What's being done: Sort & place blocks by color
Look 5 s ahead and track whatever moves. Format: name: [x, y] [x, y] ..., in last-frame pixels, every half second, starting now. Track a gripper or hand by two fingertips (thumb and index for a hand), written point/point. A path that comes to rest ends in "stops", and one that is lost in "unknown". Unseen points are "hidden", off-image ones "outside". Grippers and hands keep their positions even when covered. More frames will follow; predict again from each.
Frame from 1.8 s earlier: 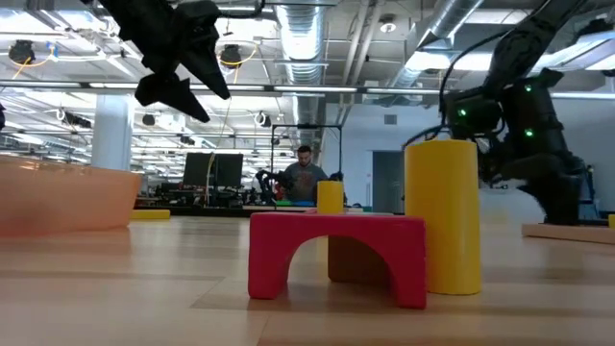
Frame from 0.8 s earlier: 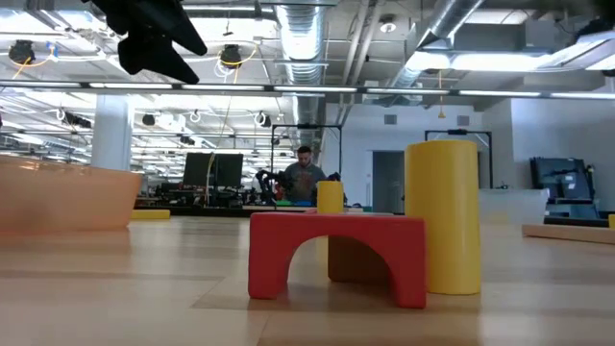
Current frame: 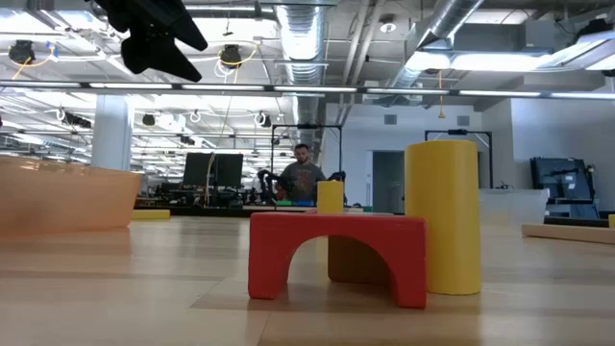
robot's left gripper: [200, 80]/[205, 52] [220, 56]/[224, 16] [12, 70]/outside outside outside outside [222, 58]/[229, 46] outside outside outside outside
robot's right gripper: outside outside [607, 71]/[604, 99] [518, 103]/[516, 119] [511, 107]/[509, 123] [520, 105]/[516, 122] [505, 76]/[500, 102] outside/[424, 8] outside outside outside

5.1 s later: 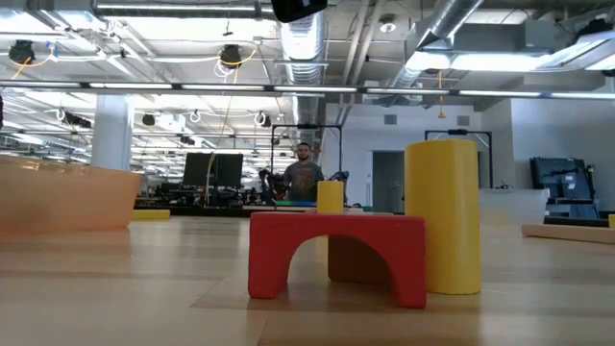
robot's left gripper: outside [292, 80]/[298, 36] [288, 105]/[295, 79] [288, 104]/[294, 78] [287, 105]/[294, 78] [289, 116]/[298, 94] [289, 128]/[299, 110] [289, 128]/[299, 110] [287, 128]/[297, 108] [274, 135]/[284, 116] [271, 135]/[282, 116]
robot's right gripper: outside outside outside outside outside outside outside outside [559, 203]/[570, 202] [557, 236]/[565, 231] [535, 233]/[539, 231]

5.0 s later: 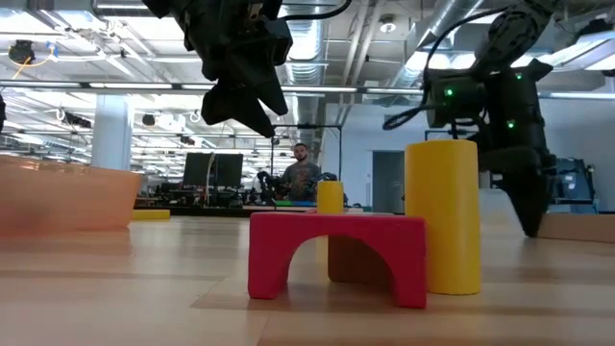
long plain wooden block: [586, 228] [536, 163] hidden hidden hidden [185, 30] [45, 106] hidden hidden hidden hidden
robot's left gripper: [271, 135]/[282, 116] [275, 57]/[287, 34] outside [324, 2]/outside outside [182, 45]/[183, 41] [34, 125]/[38, 125] [25, 140]/[36, 142] [109, 112]/[123, 109] [179, 140]/[198, 137] [147, 184]/[169, 189]
robot's right gripper: [533, 231]/[536, 230] [466, 151]/[468, 153] outside outside outside outside/[321, 25] outside/[325, 30] outside/[325, 28] outside/[328, 22] outside outside/[361, 33]

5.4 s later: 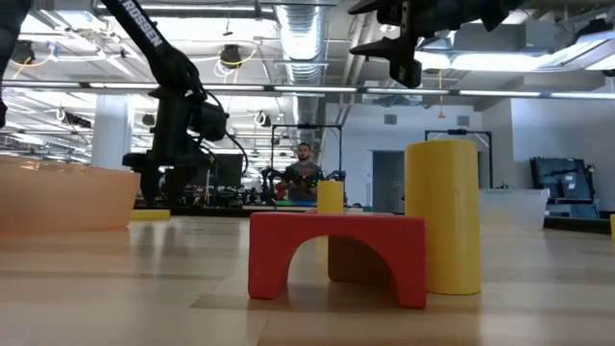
flat yellow block: [148, 214] [162, 215] [183, 217] [183, 217] [181, 217] [182, 217] [332, 111] [344, 34] [341, 8] [333, 2] [328, 0]
robot's left gripper: [150, 205]/[169, 208] [162, 211]/[179, 210] [208, 198]/[218, 194] [189, 205]/[192, 206] [168, 219]/[173, 220] [172, 220]/[174, 220] [332, 117]/[333, 104] [344, 44]/[340, 27] [339, 17]/outside [330, 8]/outside [324, 3]/outside
robot's right gripper: [353, 11]/[355, 50] [368, 17]/[370, 59] [377, 11]/[377, 54] [381, 2]/[381, 48] [379, 5]/[380, 50] [387, 14]/[388, 57] [424, 38]/[428, 69] outside outside outside outside

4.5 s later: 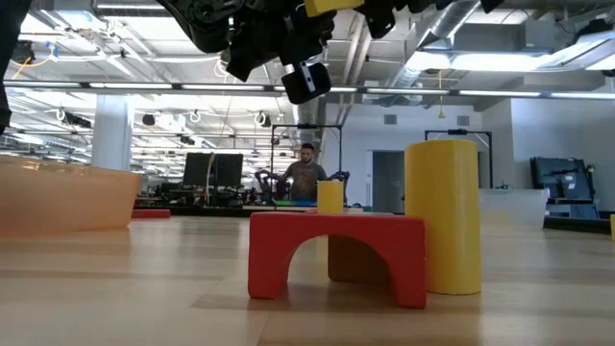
flat yellow block: [333, 2] [328, 0] hidden [456, 126] [488, 152] hidden hidden hidden hidden hidden hidden
robot's left gripper: [330, 8]/outside [324, 3]/outside [337, 42]/outside [330, 90]/[334, 58] [314, 74]/[319, 42] [313, 68]/[319, 33] [309, 72]/[315, 38] [313, 64]/[317, 27] stops
robot's right gripper: outside outside outside/[400, 3] [463, 120]/[466, 121] [483, 148]/[487, 146] [464, 161]/[479, 157] [442, 132]/[462, 136] [465, 168]/[466, 168] [470, 180]/[470, 180] [477, 181]/[477, 181] [476, 183]/[476, 183]

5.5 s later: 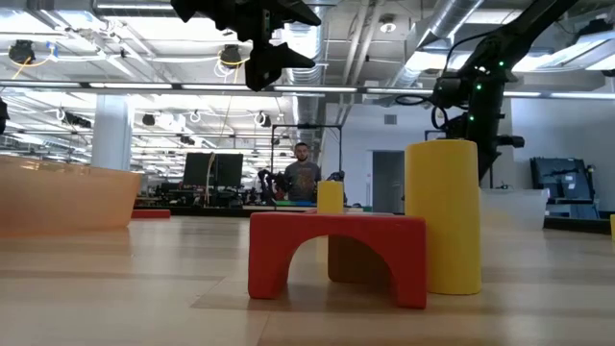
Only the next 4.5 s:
yellow cylinder block: [330, 209] [330, 209] [330, 209] [330, 209] [330, 209] [330, 209] [330, 209] [330, 209] [332, 200] [343, 169]
red rectangular block: hidden hidden hidden hidden hidden [529, 130] [488, 164] hidden hidden hidden
human hand: outside outside outside outside outside [539, 124]/[531, 136] [493, 159]/[489, 172] outside outside outside
robot's left gripper: [313, 64]/[318, 27] [313, 65]/[318, 27] [313, 65]/[318, 28] [313, 66]/[318, 29] [309, 71]/[313, 36] [299, 76]/[292, 54] [325, 123]/[327, 113] [339, 174]/[338, 173] [343, 206]/[342, 213] [341, 208]/[342, 209]
robot's right gripper: [472, 183]/[472, 183] [472, 188]/[472, 188] [475, 190]/[475, 190] [476, 177]/[476, 177] [457, 168]/[457, 168] [453, 110]/[453, 111] [480, 63]/[481, 65] [491, 58]/[491, 59] [491, 61]/[491, 62] [492, 62]/[492, 64]

